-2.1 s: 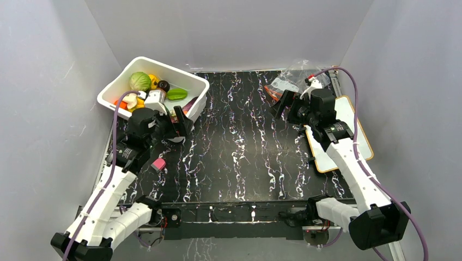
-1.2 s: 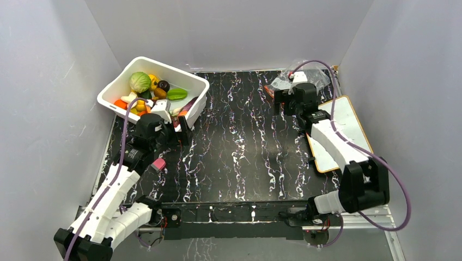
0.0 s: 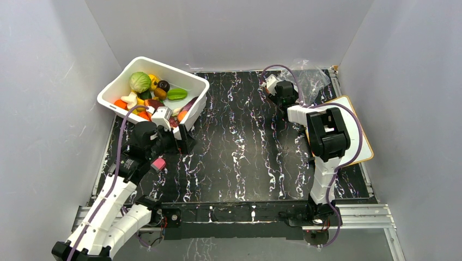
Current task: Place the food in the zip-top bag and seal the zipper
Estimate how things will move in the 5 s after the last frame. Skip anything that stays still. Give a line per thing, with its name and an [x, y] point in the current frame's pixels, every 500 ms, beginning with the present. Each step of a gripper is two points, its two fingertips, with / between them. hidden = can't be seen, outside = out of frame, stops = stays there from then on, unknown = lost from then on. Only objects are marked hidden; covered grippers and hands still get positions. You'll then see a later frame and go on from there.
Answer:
clear zip-top bag with orange zipper: [297, 83] [297, 83] [295, 85] [283, 89] [259, 103] [242, 127] [230, 137] [226, 136] stops
robot's left gripper: [178, 140]/[197, 141] [177, 141]/[196, 143] [176, 141]/[194, 144] [175, 141]/[194, 143] [186, 136]/[202, 136] [200, 126]/[213, 124] [205, 128]/[217, 126] [207, 130]/[214, 129] [212, 131]/[212, 131] [210, 131]/[210, 131] [203, 132]/[203, 132]
robot's right gripper: [287, 98]/[294, 92] [288, 96]/[293, 91] [289, 94]/[289, 94] [272, 90]/[272, 90] [254, 104]/[254, 104] [234, 128]/[234, 128] [223, 131]/[223, 131] [221, 132]/[221, 132] [225, 135]/[229, 135] [232, 130]/[232, 130] [250, 123]/[250, 123]

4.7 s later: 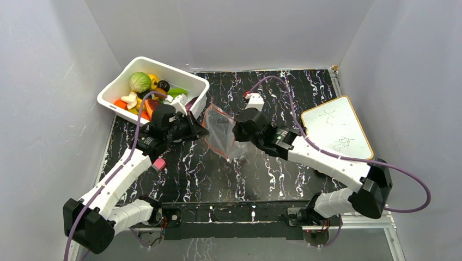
clear zip-top bag with orange zipper: [225, 134] [227, 133] [235, 133] [240, 132] [237, 131] [234, 128] [235, 126] [236, 127] stops
green cabbage: [140, 81] [140, 81] [140, 81] [140, 81] [140, 81] [140, 81] [140, 81] [142, 82] [145, 83] [158, 87] [178, 98]
robot's left gripper: [209, 132]/[209, 132] [203, 132]/[204, 132] [187, 120]/[207, 118] [174, 113]/[195, 111] [146, 95]/[167, 95] [133, 87]/[152, 88] [132, 77]/[150, 79] [131, 80]/[146, 81] [136, 87]/[152, 87] [141, 84]/[157, 82] [166, 92]/[178, 89]
robot's right gripper: [234, 129]/[234, 129] [248, 124]/[248, 124] [246, 129]/[246, 129] [249, 129]/[249, 129] [240, 126]/[240, 126] [240, 123]/[240, 123] [241, 122]/[241, 122] [242, 120]/[242, 120] [244, 126]/[244, 126] stops

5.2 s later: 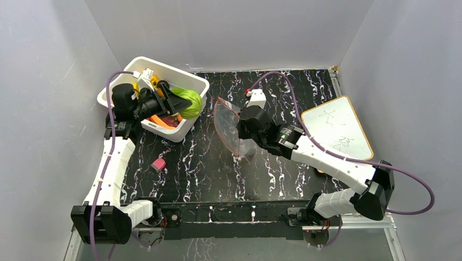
clear zip-top bag with orange zipper: [235, 130] [230, 127] [230, 126] [228, 131] [228, 133] [227, 134] [221, 134] [229, 134] [238, 135] [245, 136] [246, 137]
green cabbage: [188, 104] [206, 109] [207, 116] [207, 119] [224, 132] [237, 141] [230, 145] [240, 144] [243, 144] [257, 146] [261, 147]
robot's left gripper: [183, 105]/[191, 102] [202, 109]/[205, 107] [202, 117]/[206, 114] [200, 121]/[206, 117] [198, 123]/[208, 117] [190, 120]/[202, 116] [197, 129]/[201, 128] [208, 126]/[208, 126] [196, 113]/[209, 110] [173, 106]/[190, 103] [147, 108]/[166, 105]
robot's right gripper: [238, 126]/[238, 126] [230, 123]/[230, 123] [222, 117]/[222, 117] [216, 120]/[216, 120] [216, 120]/[216, 120] [223, 120]/[223, 120] [227, 118]/[227, 118] [237, 123]/[237, 123] [252, 119]/[252, 119] [253, 125]/[253, 125] [248, 127]/[248, 127]

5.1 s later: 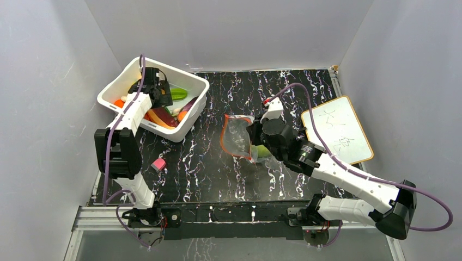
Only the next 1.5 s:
green cabbage: [262, 148] [252, 147] [245, 147] [244, 147]

